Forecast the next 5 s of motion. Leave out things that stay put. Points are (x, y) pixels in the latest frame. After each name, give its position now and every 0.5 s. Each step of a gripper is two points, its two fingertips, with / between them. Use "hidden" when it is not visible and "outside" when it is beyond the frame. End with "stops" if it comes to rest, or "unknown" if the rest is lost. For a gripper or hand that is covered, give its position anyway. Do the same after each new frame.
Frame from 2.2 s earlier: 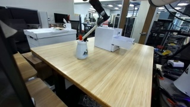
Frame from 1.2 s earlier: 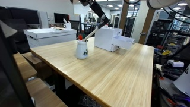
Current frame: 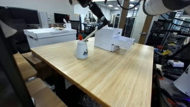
black foam brush with wooden handle: (96, 32) (93, 33) (92, 34) (91, 35) (91, 35) (89, 36) (83, 42) stops
gripper: (107, 24)/(107, 24) (104, 26)/(104, 26) (103, 28)/(103, 28) (102, 29)/(102, 29) (102, 29)/(102, 30) (101, 29)/(100, 30) (97, 24)/(94, 26) (89, 16)/(83, 16) (75, 13)/(67, 14) (72, 12)/(63, 12) (84, 12)/(77, 10)

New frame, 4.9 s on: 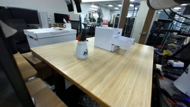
gripper: (80, 13)/(72, 12) (97, 8)/(93, 3) outside outside outside outside/(106, 4) outside outside outside outside outside

